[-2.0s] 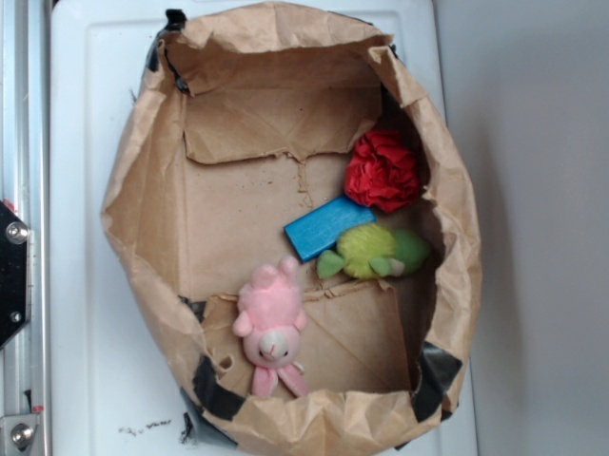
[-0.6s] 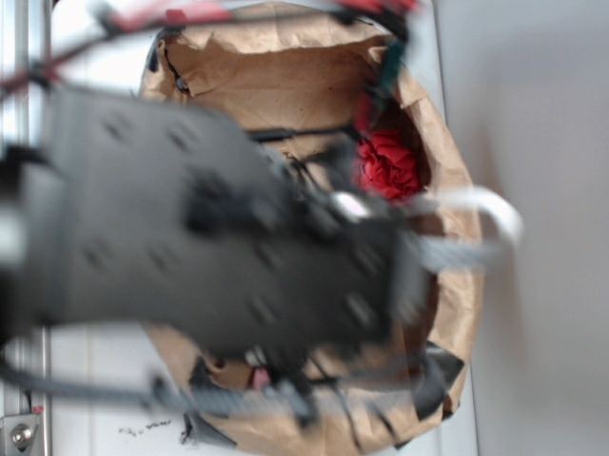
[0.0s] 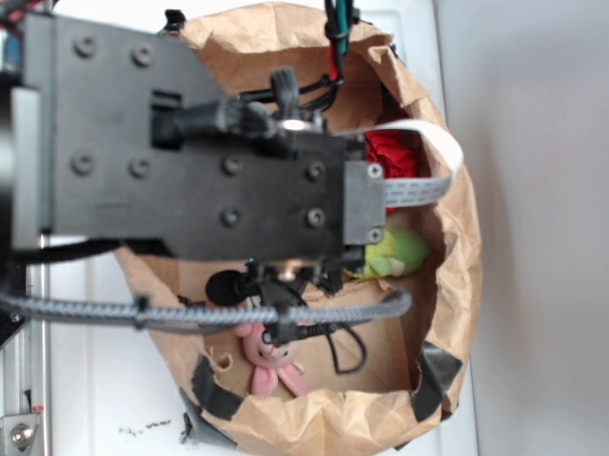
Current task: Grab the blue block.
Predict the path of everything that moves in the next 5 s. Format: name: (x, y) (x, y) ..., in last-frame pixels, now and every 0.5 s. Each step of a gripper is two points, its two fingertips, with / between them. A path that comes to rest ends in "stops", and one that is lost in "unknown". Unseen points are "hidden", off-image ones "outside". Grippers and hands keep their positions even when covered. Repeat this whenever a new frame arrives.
pink plush bunny: (272, 325) (272, 325) (272, 325) (272, 325) (272, 325) (250, 331) (244, 333) (249, 331) (259, 329) (265, 327) (270, 325)
black robot gripper: (285, 285)/(300, 152) (291, 282)/(302, 152) (318, 267)/(314, 155) (335, 256)/(320, 158) (313, 263)/(300, 166) (280, 273)/(269, 174) (282, 288)/(271, 190) (301, 306)/(294, 205) (324, 313)/(322, 209) (335, 305)/(338, 204) (347, 296)/(354, 199)

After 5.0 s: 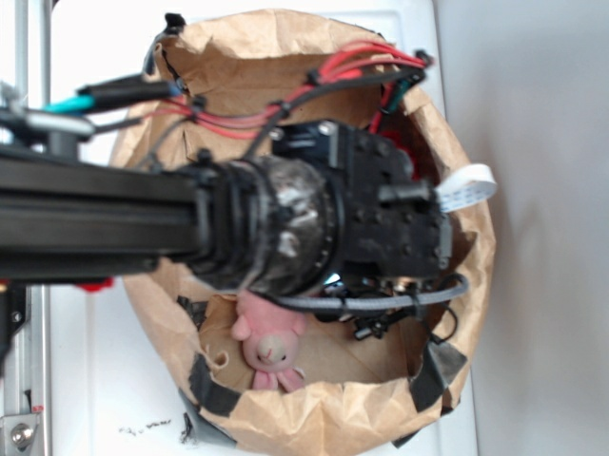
pink plush bunny: (270, 325) (270, 325) (270, 325) (270, 325) (270, 325) (270, 325) (270, 325) (277, 326) (285, 327) stops
black robot gripper: (347, 296)/(354, 199) (355, 295)/(374, 206) (364, 290)/(376, 237) (360, 299)/(371, 249) (357, 309)/(365, 261) (357, 317)/(364, 269) (325, 351)/(338, 256) (322, 342)/(338, 238) (319, 333)/(338, 219) (370, 321)/(373, 203) (385, 321)/(385, 204)

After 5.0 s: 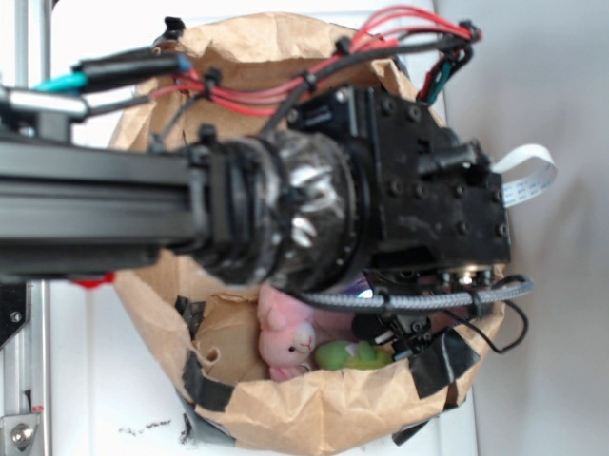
black robot gripper: (385, 321)/(385, 204) (391, 307)/(392, 199) (396, 299)/(402, 199) (395, 293)/(401, 211) (392, 287)/(400, 233) (356, 305)/(357, 225) (328, 271)/(325, 176) (322, 287)/(323, 184) (316, 302)/(320, 192) (313, 314)/(324, 195) (306, 337)/(347, 195)

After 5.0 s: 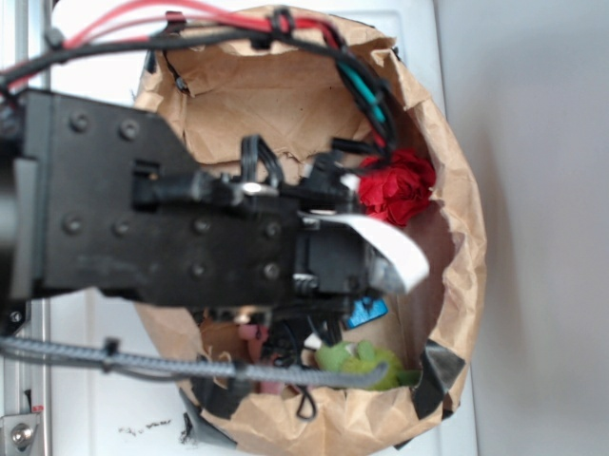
pink plush bunny: (276, 325) (275, 329) (274, 328) (272, 327) (272, 327) (273, 327) (276, 327) (279, 327) (270, 329) (261, 330) (265, 329)
black robot gripper: (306, 337)/(347, 195) (315, 346)/(406, 261) (304, 325)/(420, 259) (308, 318)/(411, 253) (310, 319)/(407, 254) (312, 321)/(403, 257) (317, 321)/(397, 261) (322, 321)/(391, 265) (317, 325)/(390, 267) (310, 326)/(390, 264) (308, 309)/(391, 239)

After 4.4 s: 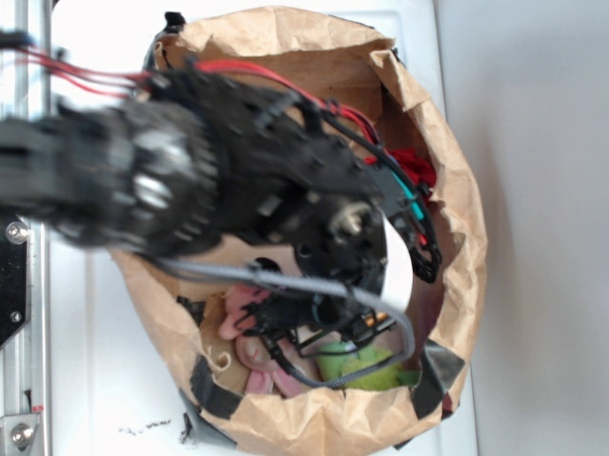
blue block: hidden hidden (349, 288) (349, 288) (349, 288) hidden hidden hidden hidden hidden (347, 274)
pink plush bunny: (260, 331) (265, 329) (269, 328) (271, 328) (272, 328) (274, 329) (277, 332) (275, 332) (272, 332) (269, 332) (259, 332)
black robot gripper: (310, 330)/(390, 269) (309, 312)/(391, 244) (307, 295)/(392, 219) (306, 304)/(396, 229) (309, 323)/(402, 256) (317, 331)/(408, 274) (319, 334)/(409, 287) (311, 337)/(392, 296) (309, 336)/(388, 297) (309, 334)/(388, 295) (308, 332)/(390, 289)

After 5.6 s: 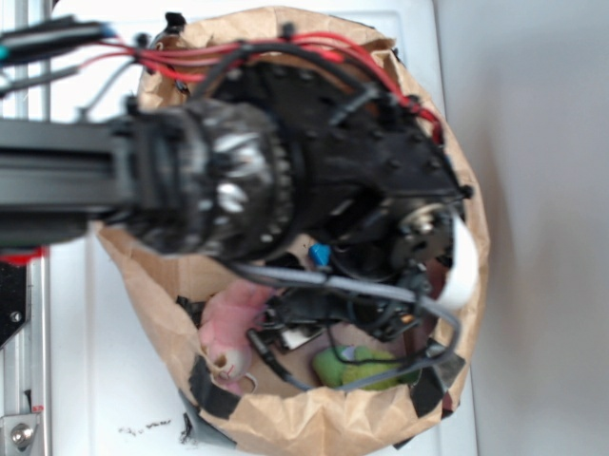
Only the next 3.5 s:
blue block: (341, 271) (345, 273) (346, 274) (349, 274) (352, 274) (347, 281) (335, 297) (292, 269)
black robot gripper: (304, 331)/(400, 271) (319, 313)/(400, 259) (322, 310)/(400, 256) (327, 310)/(389, 263) (333, 307)/(382, 267) (324, 310)/(373, 274) (304, 321)/(360, 288) (273, 302)/(322, 266)

